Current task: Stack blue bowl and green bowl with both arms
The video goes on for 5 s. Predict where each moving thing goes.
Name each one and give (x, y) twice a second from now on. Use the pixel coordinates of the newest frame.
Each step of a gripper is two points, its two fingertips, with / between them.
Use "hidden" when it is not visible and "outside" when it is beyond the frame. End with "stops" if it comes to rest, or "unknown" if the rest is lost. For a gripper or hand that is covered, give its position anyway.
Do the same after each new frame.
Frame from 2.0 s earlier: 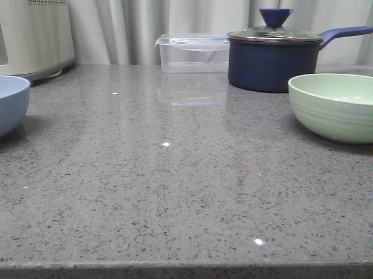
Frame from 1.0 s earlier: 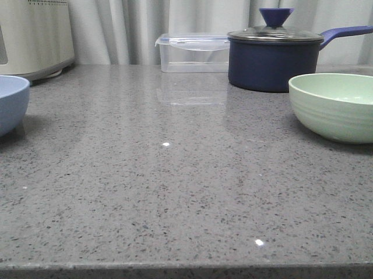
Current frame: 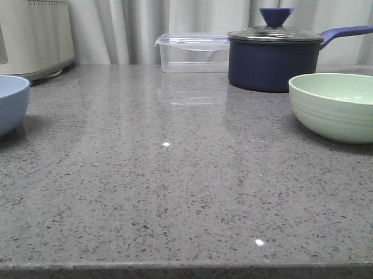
green bowl: (346, 108) (346, 108) (346, 108) (346, 108) (346, 108) (346, 108) (340, 101) (253, 95) (182, 98) (172, 109) (172, 109)
right gripper: outside outside outside outside (372, 98)/(372, 96) (372, 99)/(372, 97) (372, 92)/(372, 91) (293, 86)/(298, 85) (225, 89)/(235, 88) (216, 89)/(229, 88) (229, 82)/(243, 83)

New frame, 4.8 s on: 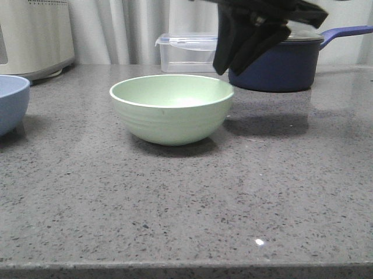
blue bowl: (5, 106) (5, 106) (5, 106) (5, 106) (5, 106) (5, 106) (5, 106) (5, 106) (7, 106) (12, 108) (40, 42)
right gripper: (219, 73)/(235, 74) (244, 94)/(255, 95) (260, 114)/(266, 114) (238, 131)/(244, 131) (232, 134)/(238, 134) stops

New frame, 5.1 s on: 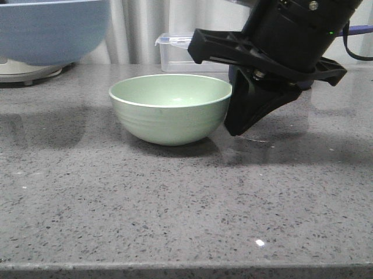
blue bowl: (45, 29) (120, 49) (153, 59) (169, 73) (170, 85) stops
left gripper: outside (85, 27)/(76, 30) (117, 40)/(108, 43) (134, 47)/(122, 52) (124, 46)/(104, 53) (61, 12)/(44, 17) outside outside outside outside outside
right gripper: (232, 134)/(238, 134) (231, 134)/(237, 134) (231, 134)/(237, 134) (231, 134)/(237, 134) (232, 134)/(238, 134) (235, 128)/(241, 128) (293, 80)/(299, 81) outside outside outside outside

